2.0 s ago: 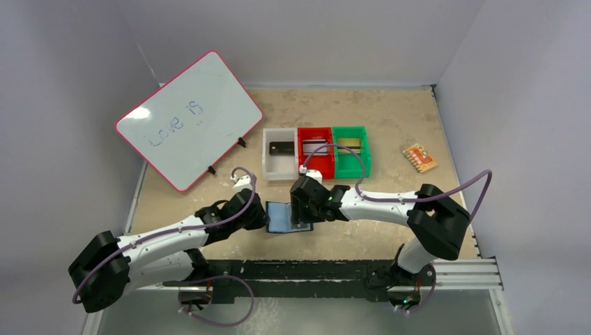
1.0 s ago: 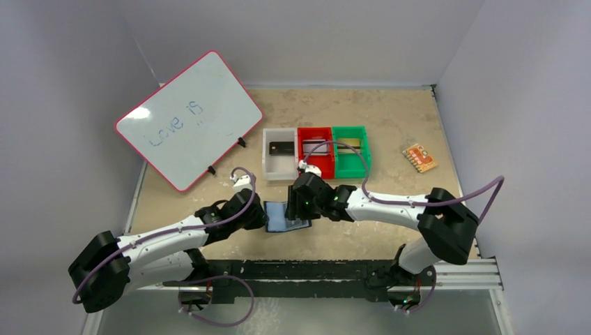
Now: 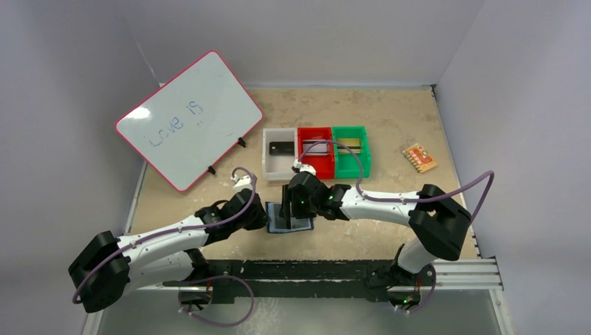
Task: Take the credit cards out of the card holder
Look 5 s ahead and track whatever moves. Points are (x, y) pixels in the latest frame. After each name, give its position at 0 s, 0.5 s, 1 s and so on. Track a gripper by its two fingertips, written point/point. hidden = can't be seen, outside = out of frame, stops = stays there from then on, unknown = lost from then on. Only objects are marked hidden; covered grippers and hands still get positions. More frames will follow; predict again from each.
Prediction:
robot's right gripper: (280, 214)/(295, 213) (277, 215)/(289, 214) (275, 214)/(292, 211) (273, 212)/(290, 209) (273, 213)/(289, 210) (275, 213)/(291, 210) (280, 213)/(296, 210) (289, 211)/(304, 209) (299, 211)/(314, 210) (288, 214)/(303, 213) (291, 221)/(306, 220)

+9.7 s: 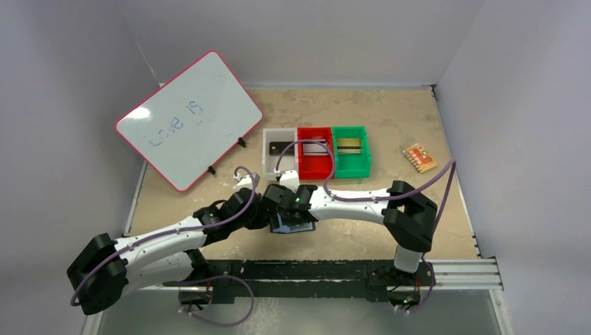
robot's right gripper: (279, 221)/(303, 215) (270, 222)/(294, 216) (264, 222)/(285, 218) (280, 211)/(293, 211) (285, 204)/(298, 204) (281, 219)/(291, 219) (280, 218)/(289, 218) (277, 220)/(286, 221) (283, 220)/(286, 221) stops

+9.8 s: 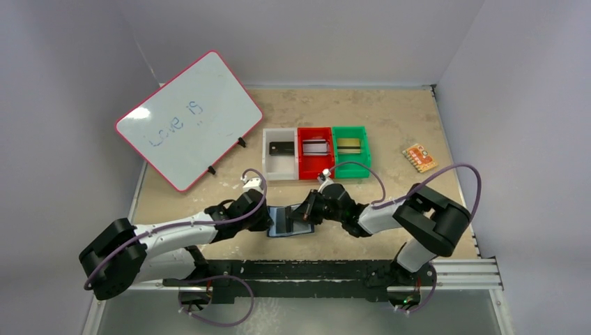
black credit card: (284, 219) (290, 216) (293, 212) (289, 207) (288, 205) (288, 204) (288, 203) (289, 203) (289, 204) (295, 194) (301, 166)
robot's left gripper: (271, 221)/(272, 221) (269, 220)/(271, 220) (261, 209)/(272, 208) (272, 202)/(284, 203) (279, 203)/(289, 205) (281, 198)/(285, 199) (284, 196)/(284, 196) (285, 197)/(285, 197) (284, 195)/(285, 195) (269, 185)/(280, 188) (228, 182)/(247, 178)
robot's right gripper: (289, 215)/(289, 215) (296, 213)/(296, 213) (298, 206)/(298, 206) (294, 202)/(294, 202) (293, 203)/(293, 203) (292, 201)/(292, 201) (292, 197)/(293, 197) (290, 200)/(291, 199) (292, 201)/(292, 201) (295, 199)/(295, 199) (305, 166)/(305, 166)

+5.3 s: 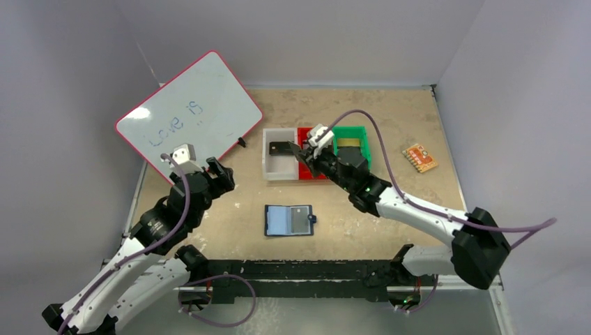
robot's left gripper: (208, 177)/(230, 169) (191, 178)/(215, 168) (189, 179)/(213, 168) (185, 179)/(209, 167) (184, 179)/(208, 167) (177, 182)/(200, 169) (168, 183)/(191, 169) (169, 183)/(192, 169) stops
robot's right gripper: (298, 152)/(298, 152) (287, 136)/(287, 136) (279, 141)/(279, 141) (281, 144)/(281, 144) (279, 143)/(279, 143) (278, 139)/(278, 137) (278, 148)/(279, 144) (280, 148)/(281, 141) (279, 151)/(281, 141) (278, 152)/(281, 141) (274, 145)/(279, 132)

